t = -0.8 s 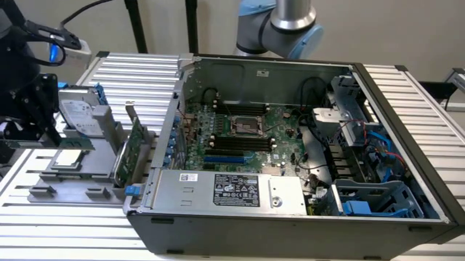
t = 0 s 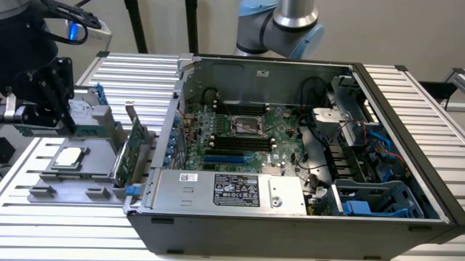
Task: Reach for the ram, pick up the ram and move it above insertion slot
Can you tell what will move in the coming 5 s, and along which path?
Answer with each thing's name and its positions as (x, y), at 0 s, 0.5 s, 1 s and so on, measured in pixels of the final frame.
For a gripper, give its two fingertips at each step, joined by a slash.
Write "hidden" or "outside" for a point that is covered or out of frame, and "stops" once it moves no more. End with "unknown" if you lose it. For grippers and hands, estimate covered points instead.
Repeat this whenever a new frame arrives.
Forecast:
green RAM stick: (64, 131) (78, 129) (92, 128) (106, 126) (120, 125) (134, 125) (148, 125) (165, 124) (181, 124) (196, 123) (205, 119)
black robot gripper: (64, 133)/(68, 129) (79, 132)/(83, 127) (95, 130)/(98, 125) (111, 128)/(113, 123) (125, 127)/(127, 122) (139, 127)/(141, 122) (153, 128)/(154, 122) (169, 127)/(170, 122) (185, 127)/(186, 122) (200, 125)/(201, 120) (210, 121)/(211, 116)

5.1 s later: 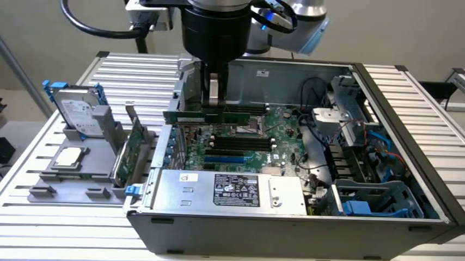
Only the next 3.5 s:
green RAM stick: (206, 118) (217, 112) (225, 107) (232, 103) (239, 99) (244, 97) (248, 96) (248, 96)
black robot gripper: (212, 120)/(213, 115) (223, 114)/(223, 109) (231, 109)/(231, 104) (237, 104)/(238, 99) (244, 101)/(244, 96) (249, 99)/(250, 94) (253, 98)/(254, 93) (253, 98)/(254, 93)

